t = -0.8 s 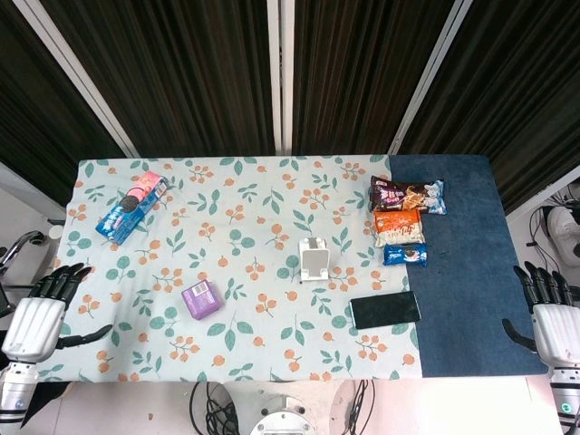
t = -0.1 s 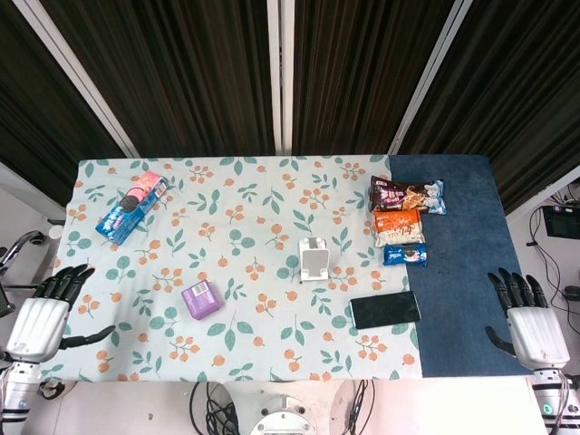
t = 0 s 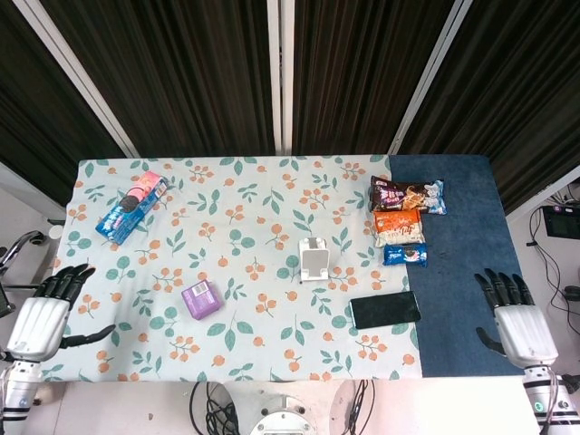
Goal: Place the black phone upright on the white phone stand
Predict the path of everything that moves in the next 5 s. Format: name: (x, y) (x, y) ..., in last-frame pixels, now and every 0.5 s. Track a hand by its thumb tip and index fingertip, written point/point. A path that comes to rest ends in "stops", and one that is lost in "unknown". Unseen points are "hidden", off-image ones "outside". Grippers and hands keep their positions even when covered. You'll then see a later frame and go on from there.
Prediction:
black phone: (385, 310) (385, 310) (385, 310) (385, 310) (384, 311) (383, 312) (384, 309) (384, 293) (367, 262) (344, 248) (332, 249)
right robot hand: (477, 327)/(475, 274) (437, 334)/(420, 284) (405, 328)/(386, 281) (401, 325)/(382, 286) (398, 326)/(382, 290) (397, 326)/(382, 292) (397, 324)/(384, 290) (398, 309)/(386, 274) (379, 279)/(361, 249) (361, 249)/(328, 234) (352, 239)/(313, 232)

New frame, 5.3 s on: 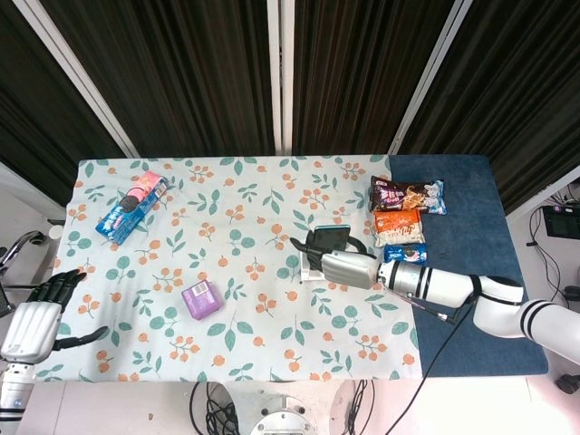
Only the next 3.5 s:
black phone: (329, 248) (322, 252) (318, 256) stops
right robot hand: (348, 237)/(310, 232) (340, 241)/(303, 236) (335, 244)/(300, 239) (335, 245)/(299, 240) (336, 244)/(296, 238) (340, 243)/(290, 235) (388, 259)/(353, 237) (503, 312)/(512, 261)

